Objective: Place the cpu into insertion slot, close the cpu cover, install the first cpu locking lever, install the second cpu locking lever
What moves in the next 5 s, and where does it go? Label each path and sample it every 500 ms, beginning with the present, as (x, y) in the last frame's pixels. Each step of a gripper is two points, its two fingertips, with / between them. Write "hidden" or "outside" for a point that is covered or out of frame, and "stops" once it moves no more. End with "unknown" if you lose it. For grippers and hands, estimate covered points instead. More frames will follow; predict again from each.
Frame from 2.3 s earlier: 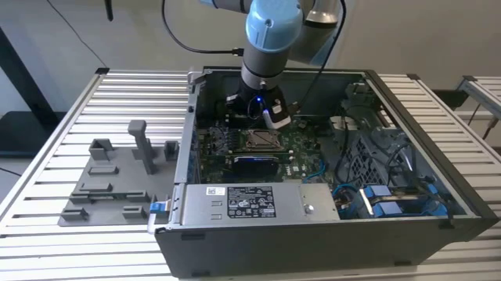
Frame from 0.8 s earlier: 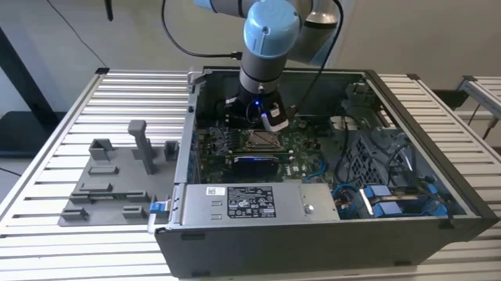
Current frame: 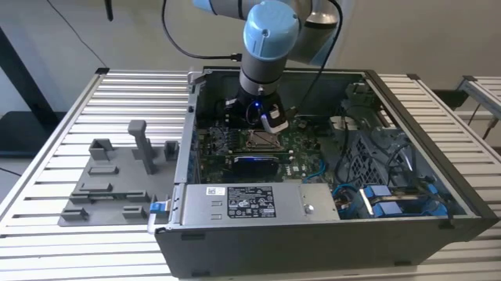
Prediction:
gripper: (249, 125)/(249, 125) (249, 125)/(249, 125) (250, 126)/(249, 126) (251, 126)/(251, 126) (252, 126)/(252, 126) (254, 126)/(253, 126) (255, 127)/(255, 127) (257, 127)/(257, 127) (258, 127)/(258, 127) stops

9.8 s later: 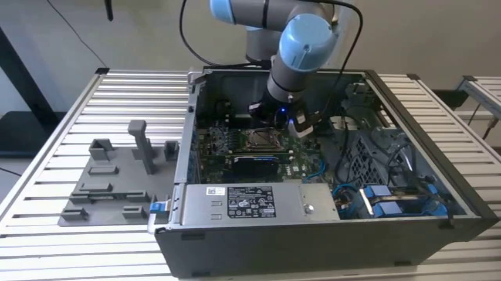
gripper: (268, 127)/(268, 127) (268, 124)/(268, 124) (266, 120)/(266, 120) (263, 116)/(263, 116) (260, 115)/(260, 115) (258, 114)/(258, 114) (252, 115)/(252, 115) (251, 117)/(251, 117) (250, 120)/(250, 120) (250, 123)/(250, 123) (249, 124)/(249, 124)

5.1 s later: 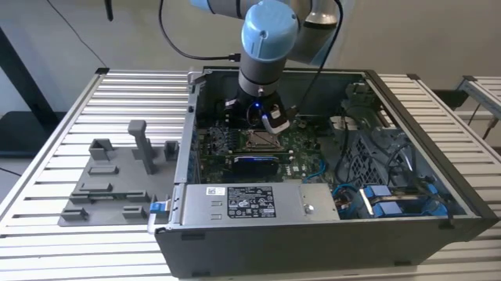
gripper: (249, 124)/(249, 124) (249, 125)/(249, 125) (249, 126)/(249, 126) (250, 126)/(250, 126) (251, 127)/(251, 127) (253, 128)/(253, 128) (256, 129)/(255, 129) (258, 129)/(258, 129) (260, 130)/(260, 130) stops

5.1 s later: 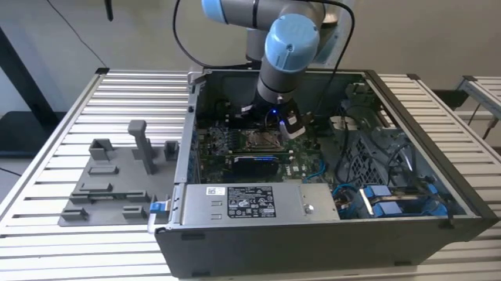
gripper: (263, 129)/(262, 129) (263, 129)/(262, 129) (263, 129)/(263, 129) (263, 128)/(263, 128) (259, 125)/(259, 125) (251, 125)/(251, 125) stops

